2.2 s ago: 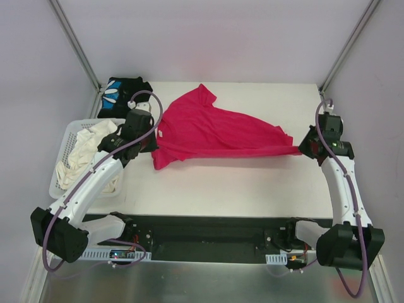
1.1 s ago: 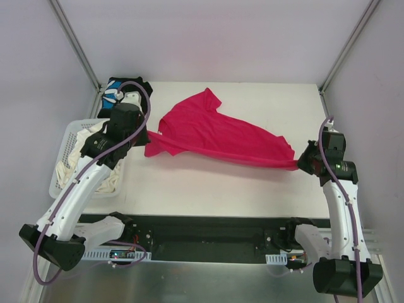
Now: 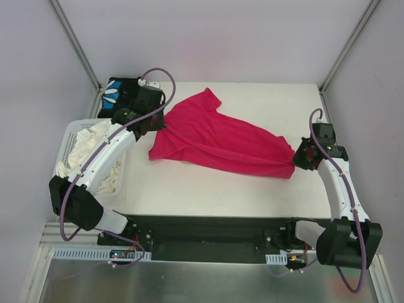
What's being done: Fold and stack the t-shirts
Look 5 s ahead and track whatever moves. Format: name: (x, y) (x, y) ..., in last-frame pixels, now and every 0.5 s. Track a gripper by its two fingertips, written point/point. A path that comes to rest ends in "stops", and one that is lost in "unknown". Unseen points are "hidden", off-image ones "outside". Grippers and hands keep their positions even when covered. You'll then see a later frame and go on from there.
robot's left gripper: (158, 123)/(159, 123) (162, 122)/(163, 122) (167, 119)/(168, 119) (170, 118)/(170, 118) (170, 117)/(171, 117) (171, 118)/(172, 118) (167, 123)/(181, 122) (174, 125)/(189, 126) (169, 130)/(184, 131) (167, 131)/(182, 132) (167, 139)/(181, 141)
robot's right gripper: (294, 164)/(294, 164) (292, 164)/(292, 164) (291, 163)/(291, 163) (291, 157)/(291, 157) (288, 155)/(294, 158) (288, 154)/(294, 157) (286, 153)/(293, 156) (267, 144)/(273, 146) (272, 148)/(278, 149) (268, 147)/(274, 149) (233, 139)/(239, 139)

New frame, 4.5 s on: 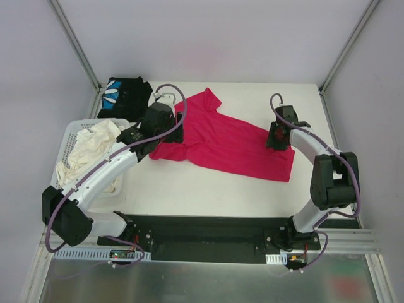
robot's left gripper: (167, 131)/(182, 132) (167, 139)/(181, 141) (161, 146)/(175, 146) (157, 146)/(170, 144) (164, 144)/(176, 144) (174, 134)/(185, 136) (171, 129)/(184, 132) stops
robot's right gripper: (267, 147)/(273, 149) (232, 139)/(238, 139) (208, 138)/(214, 138) (197, 145)/(203, 145) (215, 143)/(220, 143) (243, 140)/(249, 142) (256, 142)/(262, 146) (262, 144)/(267, 149) (277, 145)/(281, 150) (282, 145)/(287, 151) (283, 144)/(287, 149)

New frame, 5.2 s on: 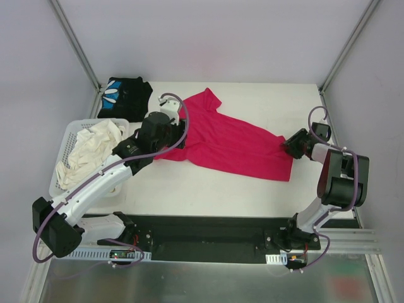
robot's right gripper: (282, 144)/(286, 150) (286, 143)/(286, 143) (288, 135)/(288, 135) (286, 136)/(289, 140) (285, 134)/(288, 138) (286, 135)/(286, 135) (288, 126)/(288, 126) (288, 131)/(289, 133) (285, 131)/(287, 134) stops

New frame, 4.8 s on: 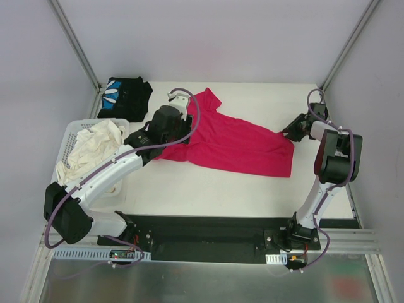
robot's right gripper: (282, 132)/(286, 136) (282, 131)/(285, 134) (281, 133)/(284, 136) (282, 134)/(282, 134) (288, 127)/(288, 127) (297, 123)/(297, 123) (301, 124)/(302, 126) (297, 128)/(301, 133) (281, 149)/(287, 154) (278, 160)/(284, 165) (280, 148)/(281, 149)

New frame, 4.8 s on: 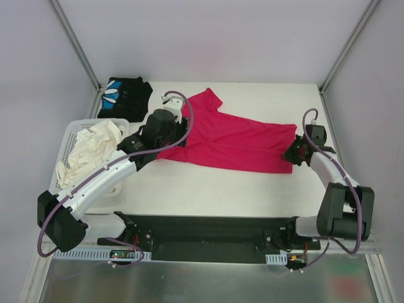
pink t-shirt: (222, 137) (222, 137) (222, 137) (224, 134) (228, 130) stops
robot's left gripper: (174, 130)/(186, 133) (175, 131)/(187, 135) (173, 131)/(186, 134) (172, 127)/(185, 130) (173, 125)/(185, 128) (173, 125)/(186, 129) (172, 130)/(184, 133) (172, 130)/(185, 133) (174, 125)/(187, 129) (173, 125)/(186, 129) (171, 120)/(184, 124)
robot's right gripper: (281, 157)/(282, 157) (277, 136)/(281, 139) (274, 135)/(279, 138) (276, 129)/(282, 133) (282, 117)/(288, 122) (284, 124)/(292, 130) (293, 120)/(301, 126) (289, 134)/(297, 140) (287, 138)/(294, 145) (283, 140)/(290, 147) (283, 140)/(290, 147)

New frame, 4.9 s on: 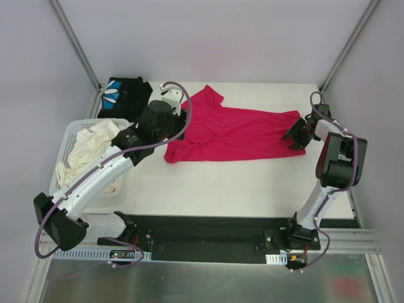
robot's right gripper: (283, 140)/(290, 147) (284, 138)/(291, 145) (285, 151)/(291, 159) (297, 127)/(302, 133) (300, 140)/(305, 146) (302, 146)/(307, 152) (301, 148)/(306, 154) (302, 145)/(306, 151) (301, 147)/(304, 150) (303, 148)/(303, 148) (305, 146)/(305, 146)

